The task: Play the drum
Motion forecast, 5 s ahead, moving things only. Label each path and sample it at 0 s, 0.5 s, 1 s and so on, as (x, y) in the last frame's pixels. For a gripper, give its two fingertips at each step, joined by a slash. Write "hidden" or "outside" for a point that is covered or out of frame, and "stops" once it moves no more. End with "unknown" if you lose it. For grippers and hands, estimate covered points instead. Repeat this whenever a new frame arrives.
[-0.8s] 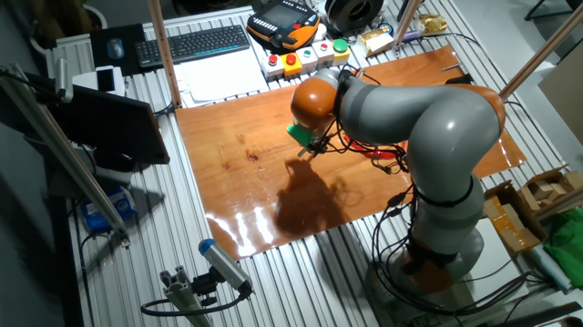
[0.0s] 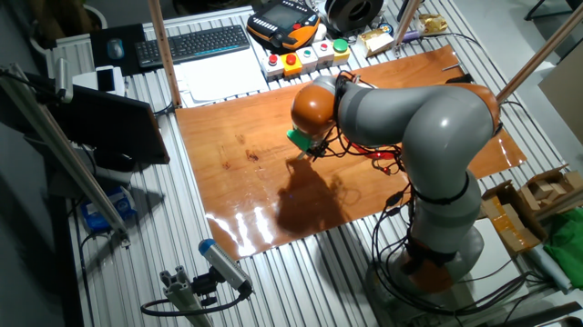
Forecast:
wooden drumstick: (318, 140) (318, 142) (318, 142) (317, 143) (316, 144) (316, 145) (314, 145) (309, 145) stops
robot gripper: (314, 141)/(319, 144) (314, 142)/(319, 145) (314, 142)/(319, 145) (314, 143)/(318, 146) (314, 144)/(318, 148) (313, 145)/(318, 149) (311, 143)/(320, 150) (308, 138)/(322, 151) (312, 130)/(329, 144) (321, 122)/(338, 135) (334, 113)/(350, 126)

